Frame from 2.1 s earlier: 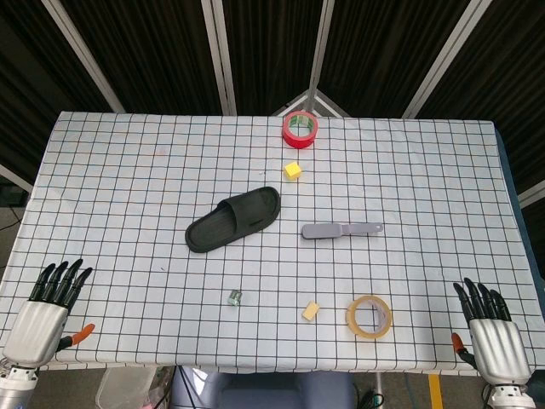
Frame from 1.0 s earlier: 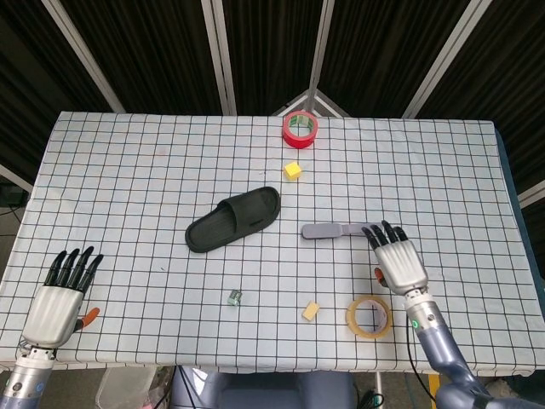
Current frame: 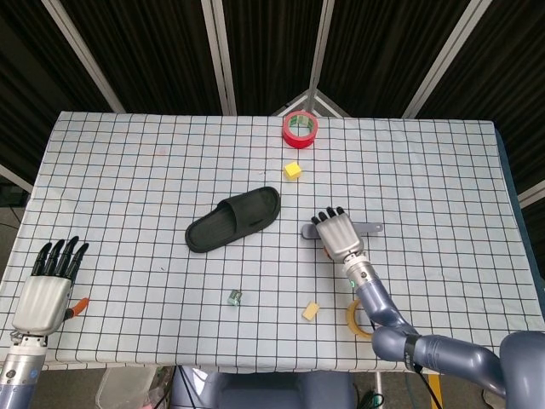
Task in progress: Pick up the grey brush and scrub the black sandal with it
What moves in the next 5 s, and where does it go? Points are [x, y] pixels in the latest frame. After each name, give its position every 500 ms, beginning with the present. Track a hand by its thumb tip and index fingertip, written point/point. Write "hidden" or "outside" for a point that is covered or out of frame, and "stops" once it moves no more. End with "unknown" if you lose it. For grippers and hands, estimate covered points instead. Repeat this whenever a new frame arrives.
grey brush: [341, 230] [341, 230] [341, 229] [341, 229] [341, 230] [333, 221] [307, 215] [276, 217] [259, 220] [257, 218] [266, 214]
left robot hand: [87, 299]/[87, 244] [85, 297]/[84, 242] [83, 297]/[82, 241] [85, 296]/[86, 243] [95, 294]/[100, 246] [152, 282]/[163, 239] [190, 271]/[204, 231] [198, 270]/[215, 233] [195, 269]/[209, 236] stops
right robot hand: [325, 247]/[313, 219] [320, 246]/[308, 218] [320, 245]/[308, 218] [320, 244]/[309, 218] [318, 244]/[310, 219] [310, 235]/[299, 209] [285, 230]/[273, 205] [255, 233]/[244, 208] [239, 236]/[227, 211] [237, 233]/[226, 209] [246, 228]/[235, 204]

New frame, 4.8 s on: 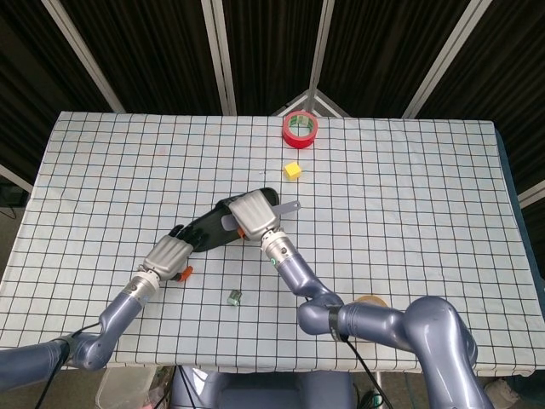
grey brush: [260, 215] [274, 213] [275, 218] [271, 219] [286, 211] [288, 214] [269, 226] [304, 213] [354, 224] [373, 238] [375, 238]
left robot hand: [191, 268]/[204, 235] [192, 268]/[206, 236] [193, 269]/[208, 237] [194, 269]/[209, 237] [193, 269]/[209, 237] [194, 268]/[209, 237] [195, 270]/[212, 238] [193, 284]/[209, 235] [145, 285]/[147, 229] [103, 296]/[92, 241] [105, 296]/[95, 240]
right robot hand: [239, 229]/[228, 205] [253, 228]/[243, 203] [254, 233]/[244, 208] [249, 234]/[239, 209] [263, 224]/[254, 198] [266, 226]/[257, 200] [247, 240]/[237, 215] [281, 227]/[274, 203] [331, 235]/[324, 207] [349, 247]/[343, 220] [354, 251]/[343, 220]

